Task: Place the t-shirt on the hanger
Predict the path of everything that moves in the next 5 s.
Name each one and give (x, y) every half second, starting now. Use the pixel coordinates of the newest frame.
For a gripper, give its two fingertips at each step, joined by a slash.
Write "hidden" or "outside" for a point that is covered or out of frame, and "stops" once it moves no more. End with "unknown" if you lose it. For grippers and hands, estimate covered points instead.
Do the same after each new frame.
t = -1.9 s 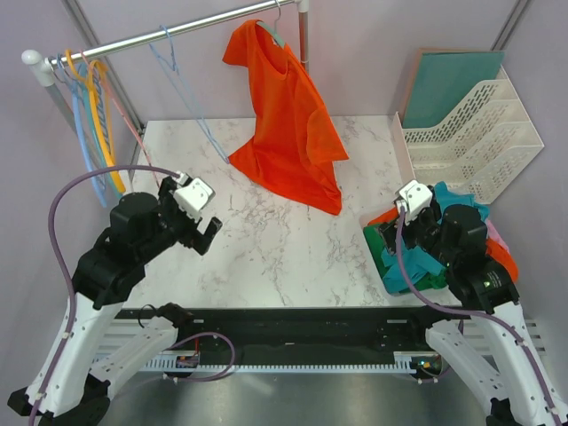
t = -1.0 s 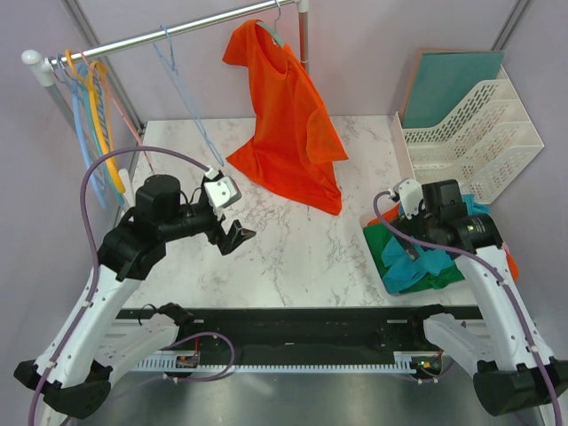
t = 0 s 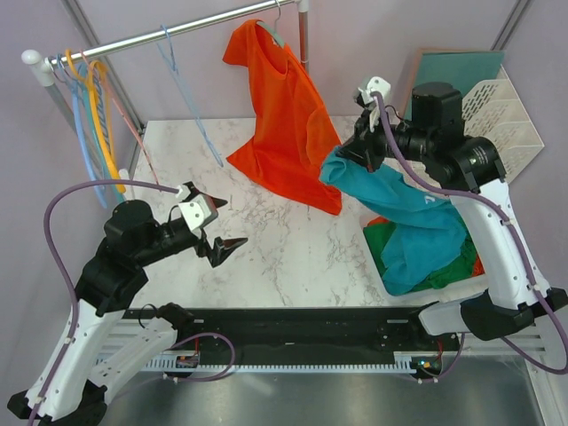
teal t-shirt: (408, 217) (320, 196) (278, 233) (287, 247) (290, 253) (288, 251) (287, 250) (293, 252) (299, 254) (287, 251) (277, 249)
light blue wire hanger: (186, 98) (186, 98) (189, 97) (189, 97) (189, 96) (184, 93) (178, 89) (184, 90) (191, 92) stops
robot's left gripper: (229, 203)/(248, 236) (234, 199)/(251, 234) (240, 217)/(250, 252) (257, 233)/(259, 254) (258, 216)/(261, 228) (264, 199)/(267, 211) (269, 207)/(271, 219) (271, 216)/(271, 216) (247, 229)/(247, 229) (225, 241)/(226, 243) (238, 253)/(242, 275)
robot's right gripper: (337, 152)/(337, 152) (323, 77)/(323, 77) (334, 226)/(334, 226) (351, 271)/(354, 252) (333, 232)/(339, 227) (331, 241)/(337, 236) (331, 247)/(338, 241) (338, 242)/(338, 242) (331, 234)/(331, 234) (313, 191)/(313, 191) (328, 235)/(328, 235)

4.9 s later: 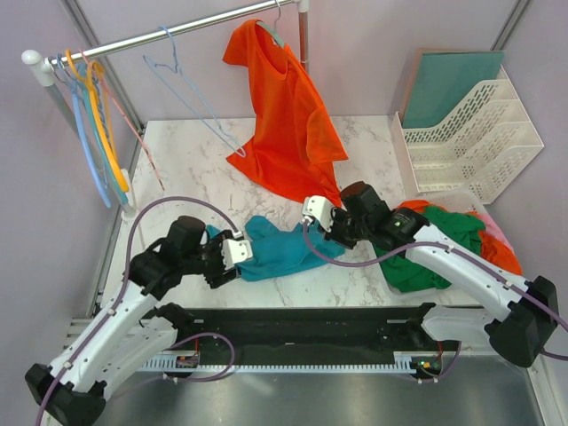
robot's left gripper: (234, 253)/(239, 275) (249, 258)/(248, 276) (258, 261)/(255, 275) (253, 262)/(253, 262) (244, 263)/(244, 263) (242, 263)/(242, 263) (241, 265)/(241, 265) stops
robot's right gripper: (329, 235)/(329, 235) (328, 235)/(328, 235) (331, 234)/(331, 234) (335, 238)/(335, 238) (330, 232)/(331, 231) (307, 215)/(317, 196) (244, 121)/(262, 105) (187, 122)/(209, 108) (171, 128)/(194, 118) (175, 130)/(189, 125) (191, 123)/(203, 119)

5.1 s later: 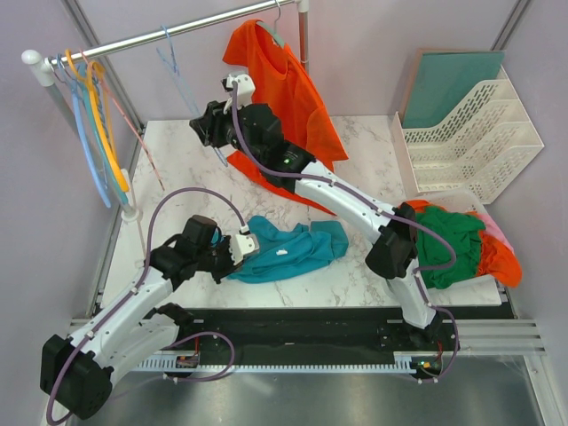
light blue wire hanger: (187, 95) (193, 89) (191, 76) (246, 131) (302, 188) (339, 231) (326, 247) (327, 249) (325, 250) (320, 249) (309, 244)
robot's left gripper: (241, 268)/(241, 268) (242, 268)/(242, 268) (242, 268)/(242, 268) (242, 268)/(242, 268) (244, 262)/(244, 262) (245, 260)/(245, 260) (247, 256)/(247, 256) (248, 255)/(248, 255) (245, 252)/(245, 252) (246, 249)/(246, 249) (250, 249)/(250, 249)
robot's right gripper: (192, 122)/(205, 118) (208, 113)/(208, 113) (209, 104)/(209, 104) (297, 137)/(297, 137) (380, 199)/(380, 199) (370, 239)/(370, 239) (366, 253)/(366, 253) (363, 255)/(363, 255) (359, 254)/(359, 254) (356, 255)/(356, 255) (343, 245)/(343, 245)

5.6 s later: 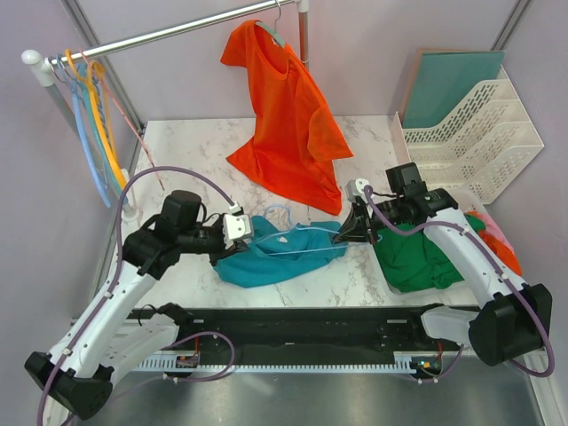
teal t-shirt: (277, 251) (273, 251) (268, 253) (262, 256) (257, 258) (256, 258) (256, 258) (256, 257) (257, 253) (260, 255) (262, 257)
light blue wire hanger: (296, 237) (289, 242) (285, 244) (279, 245) (276, 245) (275, 244) (275, 244) (272, 245) (268, 241) (269, 255) (270, 266)
robot's left gripper: (249, 248)/(249, 248) (249, 246)/(249, 246) (252, 244)/(252, 244) (246, 230)/(247, 232) (239, 238)/(243, 251) (230, 238)/(234, 252) (237, 245)/(239, 252) (249, 246)/(249, 247) (255, 240)/(255, 240) (247, 254)/(247, 254) (252, 262)/(252, 262)
robot's right gripper: (333, 240)/(333, 240) (324, 245)/(324, 245) (313, 242)/(313, 242) (301, 242)/(301, 242) (306, 250)/(306, 250) (305, 249)/(305, 249) (305, 250)/(305, 250) (301, 250)/(301, 250) (292, 246)/(292, 246) (302, 222)/(304, 200) (274, 243)/(282, 224)

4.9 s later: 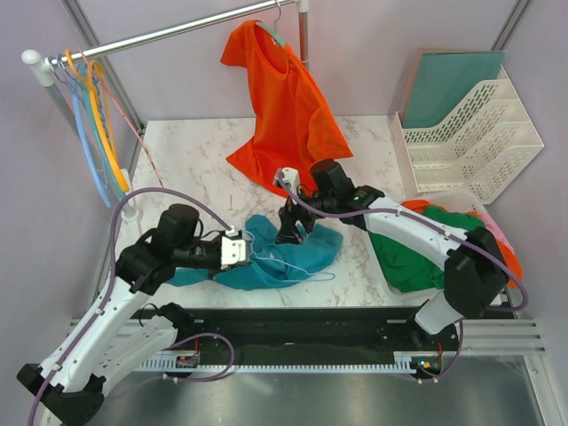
teal t-shirt: (262, 257) (262, 257) (260, 255) (259, 254) (257, 249) (262, 238) (263, 232) (265, 232) (266, 232) (263, 232) (263, 235)
light blue wire hanger: (270, 266) (269, 266) (265, 246) (261, 233) (262, 226) (258, 220) (257, 214) (257, 213) (264, 210) stops
robot's left gripper: (251, 262)/(251, 262) (251, 263)/(251, 263) (240, 247)/(240, 247) (234, 235)/(234, 235) (241, 226)/(241, 226) (253, 222)/(253, 222) (257, 212)/(257, 212) (258, 218)/(258, 218) (260, 208)/(260, 208) (262, 210)/(262, 210) (263, 214)/(263, 214)
robot's right gripper: (277, 240)/(284, 222) (274, 253)/(280, 240) (309, 221)/(309, 221) (324, 224)/(324, 224) (318, 213)/(318, 213) (302, 204)/(302, 204) (293, 202)/(293, 202) (312, 180)/(312, 180) (301, 200)/(301, 200) (299, 203)/(299, 203) (299, 206)/(299, 205)

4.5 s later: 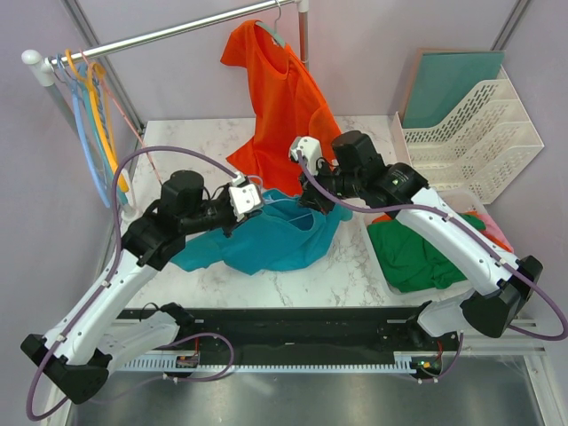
teal t-shirt: (263, 233) (263, 235) (264, 238) (264, 243) (273, 237) (276, 206) (277, 195) (282, 203) (281, 209) (278, 208) (287, 168)
light blue wire hanger: (265, 209) (265, 214) (267, 219) (271, 215) (284, 204) (282, 167) (276, 152) (278, 162) (273, 168) (260, 167) (249, 107)
robot's left gripper: (262, 211)/(262, 211) (263, 215)/(263, 215) (265, 218)/(265, 218) (262, 214)/(264, 221) (232, 222)/(237, 231) (238, 169)/(250, 194) (254, 144)/(264, 165) (239, 155)/(248, 176) (258, 155)/(263, 172) (248, 161)/(248, 161) (255, 108)/(255, 108)
robot's right gripper: (299, 203)/(299, 203) (298, 206)/(299, 206) (292, 215)/(293, 210) (294, 215)/(294, 215) (316, 201)/(316, 201) (314, 167)/(314, 167) (303, 149)/(303, 149) (313, 164)/(313, 164) (306, 171)/(306, 171) (309, 183)/(316, 167) (343, 164)/(371, 125)

